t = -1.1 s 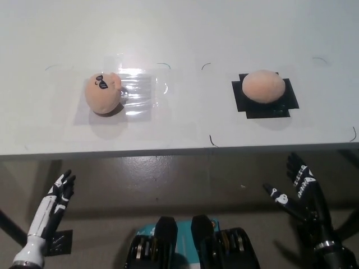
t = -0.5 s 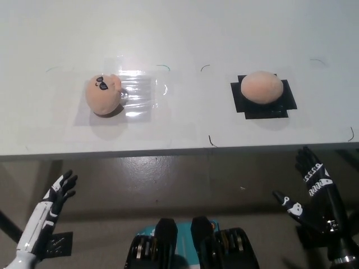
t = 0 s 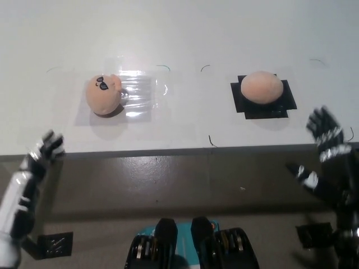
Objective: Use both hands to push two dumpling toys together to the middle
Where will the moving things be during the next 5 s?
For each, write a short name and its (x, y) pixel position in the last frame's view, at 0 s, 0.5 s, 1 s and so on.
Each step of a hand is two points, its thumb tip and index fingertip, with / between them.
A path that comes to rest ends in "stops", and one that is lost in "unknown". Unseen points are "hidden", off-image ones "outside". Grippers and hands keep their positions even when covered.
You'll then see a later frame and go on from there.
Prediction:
dumpling toy with sunglasses: (103, 93) (103, 93) (103, 93) (103, 93) (103, 93) (105, 94) (116, 101) (133, 106) (156, 108) (172, 109) (176, 111)
plain peach dumpling toy: (264, 86) (264, 86) (264, 86) (264, 86) (264, 86) (264, 86) (259, 85) (243, 85) (227, 90) (217, 92) (207, 95)
left: (44, 145)/(52, 132) (10, 81)/(26, 55) (13, 28)/(26, 8) (37, 7)/(44, 4) (52, 24)/(59, 23) (77, 44)/(84, 42) (101, 66)/(108, 64) (117, 73)/(125, 71) (138, 76)/(146, 74) (157, 76)/(162, 75) (163, 76)/(168, 74)
right: (288, 165)/(324, 108) (303, 98)/(348, 42) (305, 46)/(349, 5) (290, 23)/(328, 3) (282, 34)/(312, 18) (283, 51)/(311, 38) (263, 68)/(290, 54) (236, 74)/(263, 59) (219, 78)/(245, 62) (211, 81)/(237, 65) (201, 85)/(226, 68)

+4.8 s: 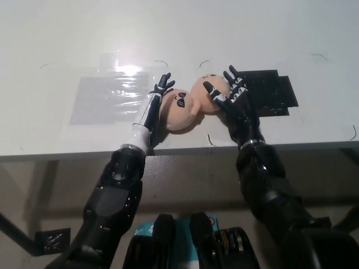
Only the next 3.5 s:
dumpling toy with sunglasses: (178, 110) (172, 113) (166, 113) stops
plain peach dumpling toy: (211, 94) (202, 96) (204, 97) (209, 95) stops
left: (164, 76)/(169, 74) (162, 76)/(165, 74) (134, 68)/(135, 64) (109, 48)/(107, 39) (98, 117)/(99, 98) (45, 189)/(49, 173) (54, 213)/(54, 201) (59, 227)/(58, 218)
right: (205, 83)/(231, 67) (194, 87)/(219, 69) (204, 89)/(230, 63) (240, 68)/(271, 34) (280, 124)/(315, 81) (307, 213)/(340, 152) (288, 228)/(317, 185) (276, 238)/(302, 205)

